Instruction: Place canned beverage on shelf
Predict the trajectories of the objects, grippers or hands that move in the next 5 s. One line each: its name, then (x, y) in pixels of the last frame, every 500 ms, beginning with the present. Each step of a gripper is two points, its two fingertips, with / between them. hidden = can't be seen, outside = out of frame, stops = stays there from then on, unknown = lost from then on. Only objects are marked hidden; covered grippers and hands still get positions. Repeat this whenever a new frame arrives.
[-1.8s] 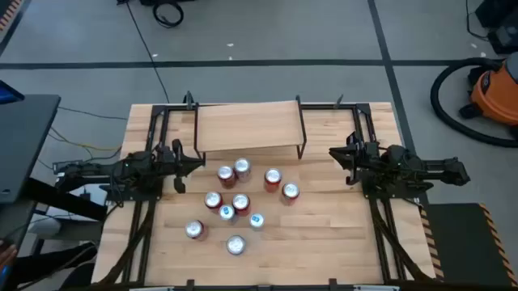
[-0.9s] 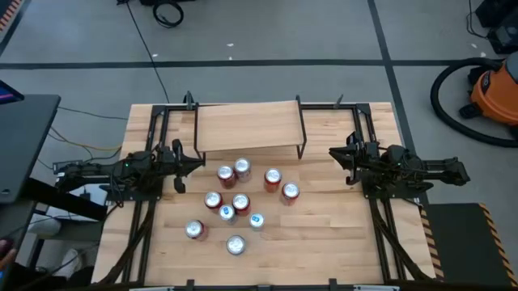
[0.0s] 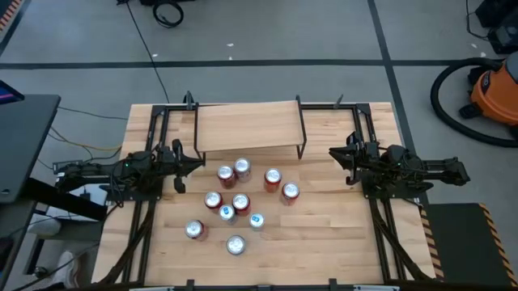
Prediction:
robot's left gripper: (203, 162)/(204, 164) (203, 162)/(204, 164) (203, 162)/(204, 164) (202, 158)/(202, 160) (202, 159)/(202, 160) (198, 159)/(198, 162) (200, 158)/(200, 160) (201, 154)/(201, 156) (222, 181)/(222, 183) (214, 188)/(215, 195) (209, 188)/(210, 202)
robot's right gripper: (329, 152)/(329, 149) (329, 152)/(329, 149) (329, 152)/(329, 149) (331, 148)/(332, 145) (339, 142)/(339, 139) (341, 132)/(342, 129) (331, 131)/(332, 128) (323, 128)/(325, 125) (305, 155)/(305, 152) (299, 163)/(300, 157) (296, 153)/(298, 143)

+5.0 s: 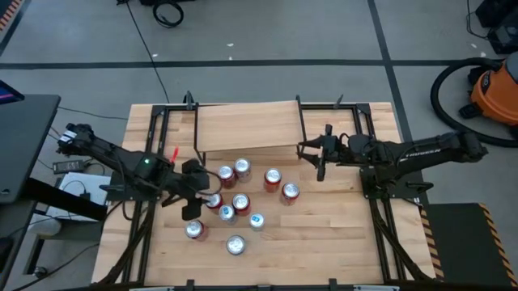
red soda can: (215, 202) (215, 202) (215, 202) (215, 202) hidden hidden hidden (215, 178) (215, 151) (211, 128) (213, 116)
robot's left gripper: (209, 188)/(210, 202) (213, 189)/(213, 205) (212, 186)/(213, 204) (212, 185)/(213, 208) (214, 185)/(214, 207) (216, 186)/(216, 206) (210, 183)/(210, 200) (210, 163)/(210, 181) (211, 136)/(213, 154) (207, 114)/(210, 130) (209, 101)/(212, 116)
robot's right gripper: (296, 153)/(298, 143) (290, 149)/(291, 138) (287, 155)/(289, 144) (287, 145)/(289, 134) (281, 148)/(284, 138) stops

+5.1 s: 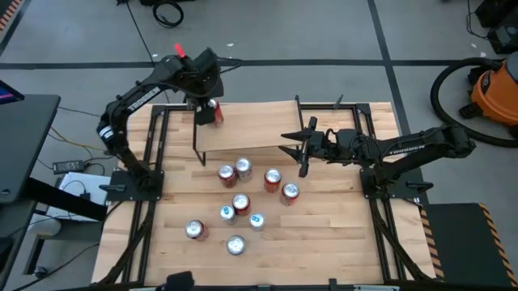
robot's left gripper: (210, 99)/(213, 114) (207, 91)/(211, 106) (205, 94)/(209, 108) (205, 93)/(210, 111) (208, 84)/(213, 104) (226, 102)/(228, 125) (226, 154)/(223, 174) (214, 168)/(212, 188) (213, 189)/(211, 209) (228, 199)/(223, 219) (231, 201)/(224, 220)

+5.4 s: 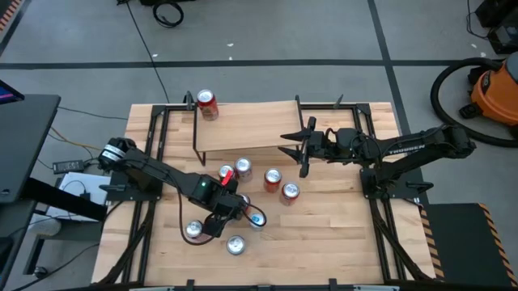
slim silver can with blue tab: hidden hidden hidden (227, 195) (229, 166) (228, 136) (227, 117) (228, 116) (227, 119) stops
robot's left gripper: (232, 202)/(225, 221) (231, 206)/(226, 221) (226, 202)/(223, 216) (225, 186)/(223, 201) (227, 157)/(228, 172) (218, 117)/(224, 129) (221, 105)/(228, 115) (222, 106)/(229, 116) (223, 107)/(230, 119) (227, 108)/(229, 123) (227, 107)/(229, 124)

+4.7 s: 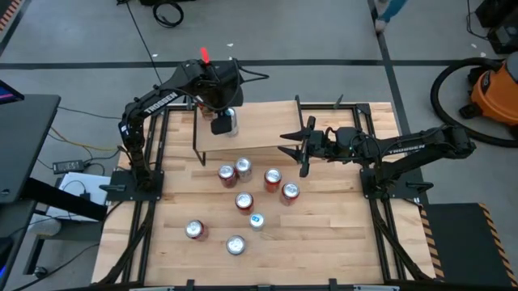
slim silver can with blue tab: (230, 122) (230, 122) (230, 122) (230, 121) (230, 120) (230, 118) (229, 115) (228, 113) (229, 110) (229, 107) (230, 103)
robot's left gripper: (227, 108)/(229, 123) (227, 106)/(229, 125) (229, 105)/(226, 124) (228, 105)/(228, 124) (226, 107)/(229, 120) (223, 104)/(231, 116) (223, 99)/(231, 114) (223, 96)/(229, 112) (223, 95)/(229, 108) (222, 90)/(228, 103) (224, 88)/(231, 100)

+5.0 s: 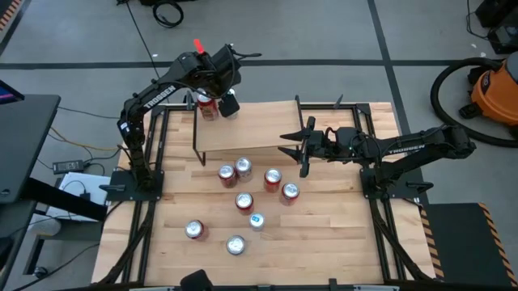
robot's left gripper: (224, 88)/(231, 100) (225, 89)/(232, 103) (225, 85)/(232, 101) (237, 107)/(240, 126) (245, 165)/(241, 185) (232, 200)/(230, 220) (211, 217)/(219, 235) (193, 217)/(205, 232) (178, 229)/(194, 240) (181, 231)/(196, 242) (190, 222)/(204, 233)
robot's right gripper: (278, 148)/(280, 137) (278, 148)/(280, 137) (278, 148)/(280, 137) (278, 148)/(280, 137) (278, 148)/(281, 137) (279, 158)/(280, 147) stops

